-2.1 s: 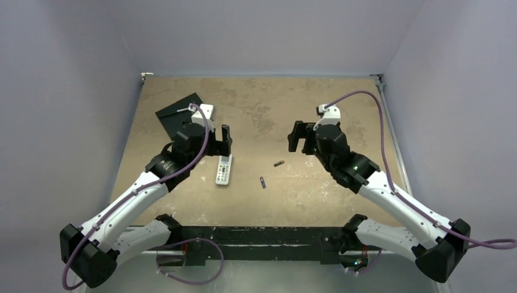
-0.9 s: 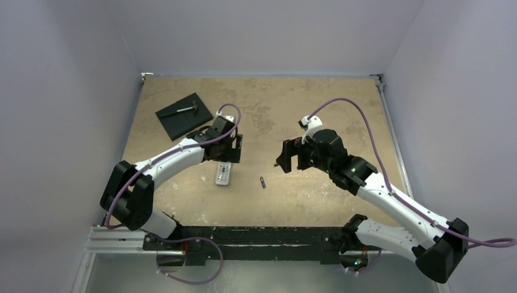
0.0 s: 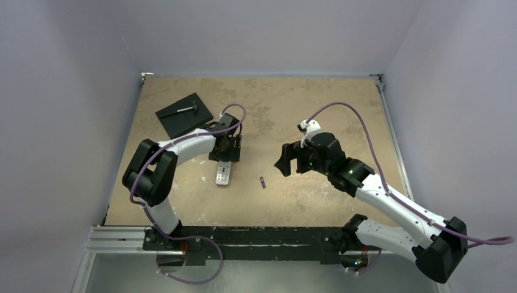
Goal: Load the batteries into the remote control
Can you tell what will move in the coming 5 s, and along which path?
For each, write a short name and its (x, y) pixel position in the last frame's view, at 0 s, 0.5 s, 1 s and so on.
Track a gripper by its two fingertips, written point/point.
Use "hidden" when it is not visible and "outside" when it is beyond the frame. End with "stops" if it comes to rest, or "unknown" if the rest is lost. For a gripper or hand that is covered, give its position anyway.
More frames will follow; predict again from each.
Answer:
white and grey remote control: (224, 169) (226, 167) (230, 165) (238, 163) (243, 161) (245, 159) (247, 157) (251, 154) (254, 152) stops
robot's left gripper: (220, 160)/(235, 161) (222, 160)/(234, 160) (225, 156)/(237, 155) (234, 153)/(245, 149) (240, 150)/(249, 144) (239, 150)/(248, 144) (240, 147)/(249, 141) (241, 148)/(249, 141) (239, 146)/(249, 137) (239, 147)/(250, 138) (241, 150)/(250, 141)
robot's right gripper: (277, 163)/(297, 156) (274, 166)/(293, 158) (266, 170)/(282, 162) (257, 171)/(269, 165) (246, 167)/(256, 164) (242, 167)/(251, 165) (245, 169)/(250, 168) (247, 169)/(252, 168) (260, 168)/(265, 165) (267, 164)/(271, 160) (270, 164)/(274, 158)

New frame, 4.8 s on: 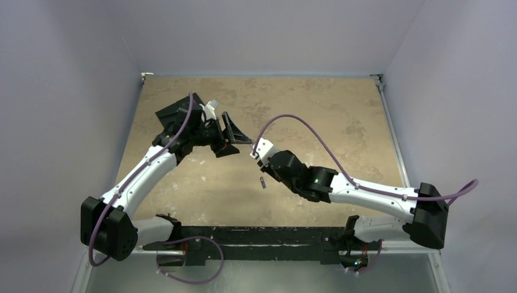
white and grey remote control: (257, 151) (257, 151) (256, 150) (256, 150) (256, 150) (254, 148) (250, 149) (247, 151) (246, 154) stops
robot's left gripper: (240, 150)/(250, 140) (241, 151)/(251, 140) (244, 151)/(251, 141) (247, 147)/(250, 143) (248, 148)/(250, 145) (247, 147)/(249, 144) (243, 148)/(245, 145) (239, 149)/(242, 148) (238, 155)/(241, 154) stops
robot's right gripper: (269, 163)/(273, 158) (269, 158)/(273, 153) (267, 152)/(270, 147) (265, 148)/(268, 143) (265, 151)/(271, 141) (264, 162)/(276, 145) (258, 178)/(272, 157) (259, 167)/(274, 151) (262, 157)/(279, 149) (262, 155)/(274, 154) (257, 158)/(265, 157)

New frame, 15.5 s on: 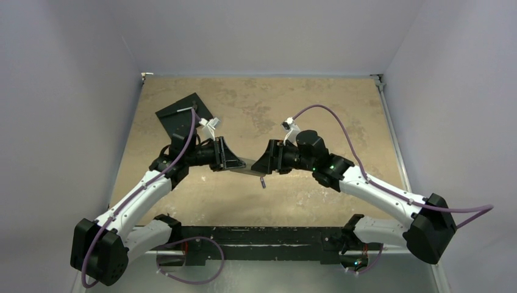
white and grey remote control: (246, 166) (246, 166) (246, 167) (245, 168) (239, 172) (230, 169) (226, 162) (228, 159) hidden hidden hidden
grey battery cover: (255, 168) (255, 169) (255, 169) (254, 171) (247, 175) (236, 172) (230, 167) (228, 166) hidden (254, 188) (254, 188)
robot's left gripper: (243, 165)/(245, 164) (242, 165)/(245, 165) (242, 165)/(245, 165) (241, 167)/(244, 166) (236, 171)/(240, 170) (227, 167)/(232, 166) (222, 161)/(228, 161) (225, 161)/(231, 163) (232, 163)/(238, 165) (230, 165)/(235, 168) (228, 161)/(234, 164)
robot's right gripper: (252, 167)/(264, 167) (253, 168)/(265, 167) (253, 168)/(266, 167) (253, 169)/(265, 168) (253, 174)/(265, 173) (254, 176)/(268, 175) (256, 179)/(270, 178) (256, 179)/(270, 178) (256, 179)/(270, 177) (258, 181)/(272, 180) (262, 182)/(277, 180)

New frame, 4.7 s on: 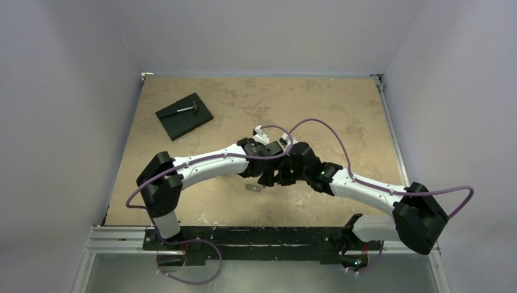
white and grey remote control: hidden hidden (238, 172) (240, 187) (244, 200) (246, 201) (249, 202) stops
robot's left gripper: (229, 164)/(234, 167) (229, 158)/(235, 160) (233, 163)/(239, 164) (238, 188)/(243, 189) (242, 196)/(246, 196) (242, 199)/(246, 199) (241, 201)/(246, 200) (238, 205)/(246, 204) (233, 198)/(246, 196) (228, 196)/(244, 194) (227, 196)/(244, 194)
robot's right gripper: (259, 181)/(273, 180) (265, 179)/(280, 176) (269, 175)/(285, 170) (272, 179)/(285, 173) (269, 183)/(281, 177) (266, 184)/(276, 178) (260, 184)/(270, 179) (259, 183)/(268, 179) (260, 183)/(267, 179) stops

